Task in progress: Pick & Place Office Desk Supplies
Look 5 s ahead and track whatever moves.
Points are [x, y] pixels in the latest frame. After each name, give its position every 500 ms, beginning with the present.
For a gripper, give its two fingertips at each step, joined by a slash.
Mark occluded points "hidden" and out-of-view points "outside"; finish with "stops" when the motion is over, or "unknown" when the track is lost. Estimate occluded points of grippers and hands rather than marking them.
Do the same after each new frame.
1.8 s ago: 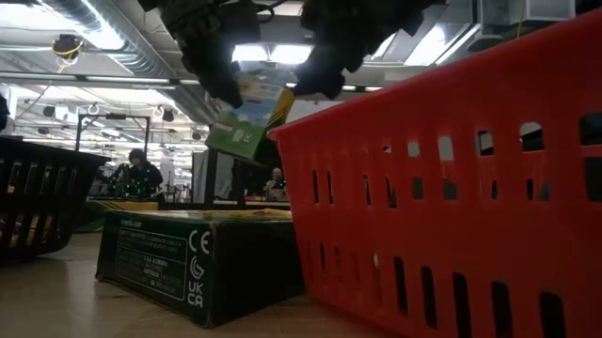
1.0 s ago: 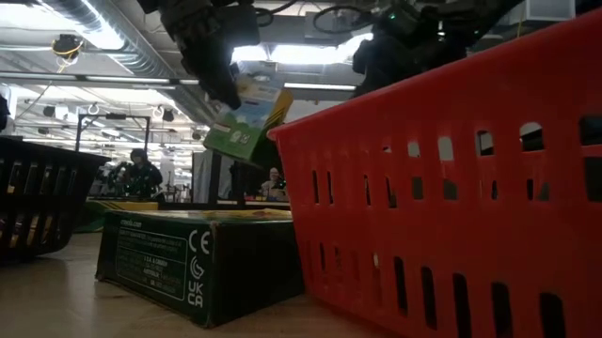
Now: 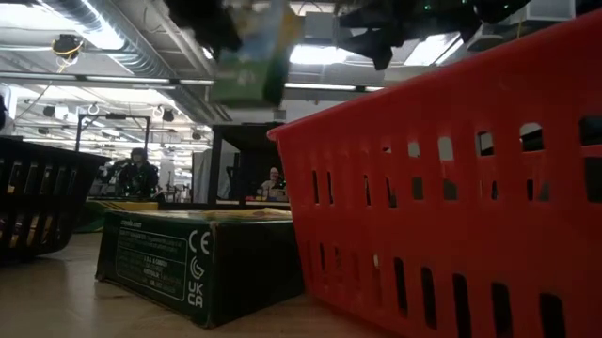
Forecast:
blue, green and yellow chalk box: [254, 56] [195, 5] [89, 2] [16, 12] hidden hidden hidden hidden hidden hidden hidden
robot's left gripper: [235, 37]/[232, 33] outside outside outside outside outside outside outside outside outside outside
robot's right gripper: [335, 27]/[332, 49] outside/[325, 24] outside/[323, 4] outside/[310, 14] outside/[301, 14] outside/[303, 11] outside/[303, 12] outside/[304, 14] outside/[304, 14] outside/[305, 18] outside/[307, 20]

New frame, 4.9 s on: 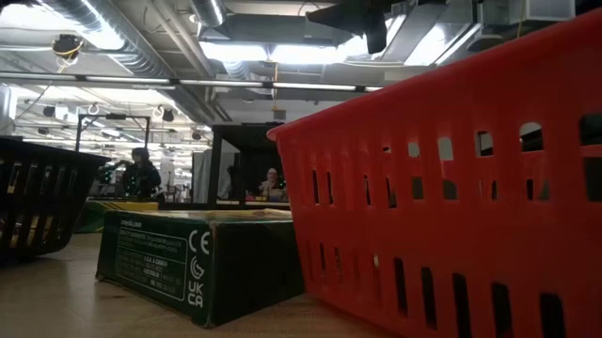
blue, green and yellow chalk box: hidden hidden hidden hidden [30, 109] [24, 113] [17, 116] [16, 119] [18, 120] [15, 132] [14, 141]
green and yellow crayon box: [111, 217] [111, 217] [114, 217] [118, 217] [121, 217] stops
robot's right gripper: outside/[307, 20] outside/[302, 28] [287, 7]/[298, 41] [287, 5]/[297, 39] [287, 3]/[297, 38] [287, 4]/[298, 40] [287, 6]/[299, 42] [281, 19]/[294, 53] [279, 5]/[291, 41] stops

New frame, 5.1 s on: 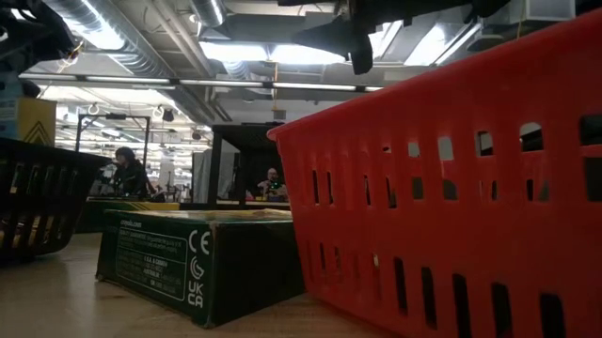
blue, green and yellow chalk box: [14, 143] [20, 155] [22, 159] [24, 161] [23, 160] stops
robot's left gripper: outside outside [18, 128]/outside [38, 116]/[3, 108] [48, 43]/[10, 25] outside [224, 69]/[221, 57] [232, 74]/[232, 74] [172, 141]/[172, 141] [164, 198]/[164, 198] [178, 215]/[178, 215]
robot's right gripper: [279, 3]/[289, 39] [279, 2]/[289, 39] [279, 1]/[288, 38] [279, 1]/[288, 38] [278, 1]/[288, 38] [279, 6]/[291, 39] [286, 41]/[301, 65] [283, 35]/[293, 57] [297, 72]/[297, 73] [295, 68]/[298, 76] [295, 69]/[299, 78]

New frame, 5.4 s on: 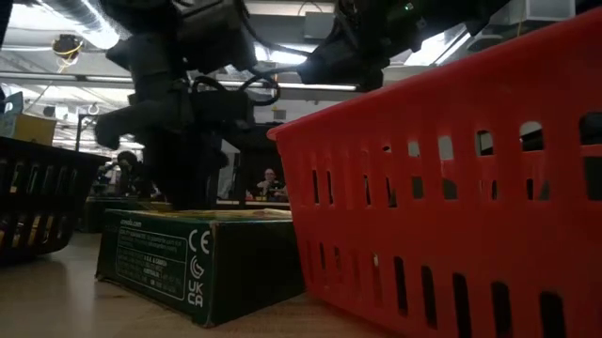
green and yellow crayon box: [131, 217] [131, 217] [131, 217] [129, 214] [126, 206] [122, 198] [126, 216] stops
robot's left gripper: [198, 226]/[198, 226] [200, 193]/[200, 193] [138, 186]/[138, 186] [119, 207]/[119, 207] [121, 199]/[121, 199] [99, 210]/[99, 210] [108, 211]/[108, 211] [176, 140]/[176, 140] [178, 53]/[178, 53] [150, 42]/[150, 42] [140, 48]/[140, 48]
robot's right gripper: [296, 70]/[299, 79] [297, 73]/[301, 82] [298, 76]/[302, 84] [299, 79]/[303, 87] [299, 79]/[303, 87] [299, 79]/[303, 87] [304, 88]/[307, 95] [290, 56]/[293, 64] [190, 100]/[196, 108] [175, 154]/[175, 154] [173, 153]/[174, 153]

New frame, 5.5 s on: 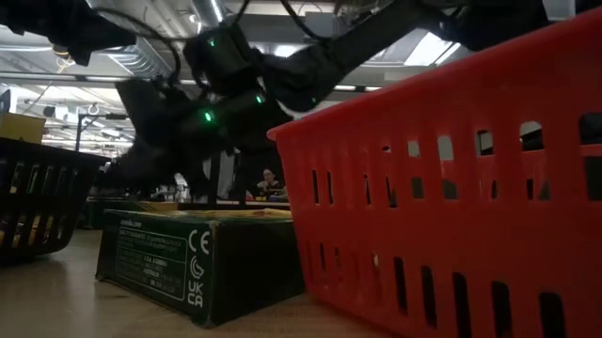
green and yellow crayon box: [128, 216] [128, 216] [128, 216] [128, 216] [124, 210] [119, 204] [119, 205] [117, 205] [115, 203] stops
robot's left gripper: [140, 48]/[140, 48] [140, 49]/[140, 49] [140, 49]/[140, 49] [140, 49]/[140, 49] [139, 48]/[139, 48] [139, 49]/[139, 49] [139, 47]/[139, 47] [138, 57]/[137, 57] [126, 125]/[126, 123] [130, 152]/[131, 139] [140, 170]/[140, 156]
robot's right gripper: [94, 168]/[94, 168] [118, 195]/[118, 195] [130, 154]/[130, 154] [128, 176]/[128, 176] [133, 199]/[133, 199] [149, 235]/[149, 235] [148, 226]/[148, 226] [146, 212]/[146, 212] [142, 207]/[143, 207] [137, 201]/[137, 201] [132, 196]/[132, 196]

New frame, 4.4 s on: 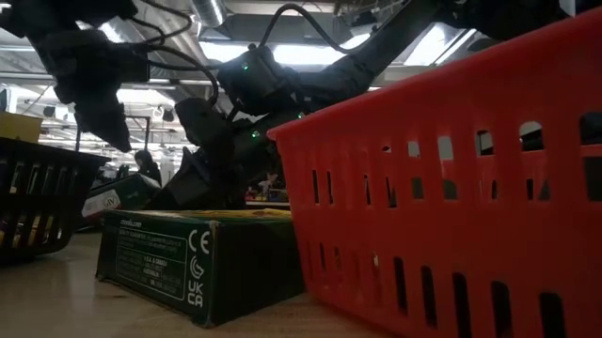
green and yellow crayon box: [115, 203] [113, 201] [112, 200] [111, 200] [109, 199] [108, 199] [108, 199] [106, 195] [115, 113] [104, 74] [89, 58]
robot's left gripper: [126, 148]/[126, 136] [137, 166]/[138, 152] [133, 190]/[130, 174] [130, 201]/[125, 181] [120, 197]/[116, 175] [119, 188]/[116, 174] [118, 192]/[115, 179] [115, 184]/[115, 183] [156, 99]/[156, 98] [123, 51]/[123, 51] [92, 29]/[92, 29]
robot's right gripper: [138, 203]/[138, 203] [132, 197]/[132, 197] [131, 195]/[131, 195] [131, 194]/[131, 194] [130, 193]/[130, 193] [130, 192]/[130, 192] [130, 192]/[130, 192] [132, 192]/[132, 192] [133, 189]/[136, 196] [134, 192]/[139, 202] [135, 193]/[140, 202]

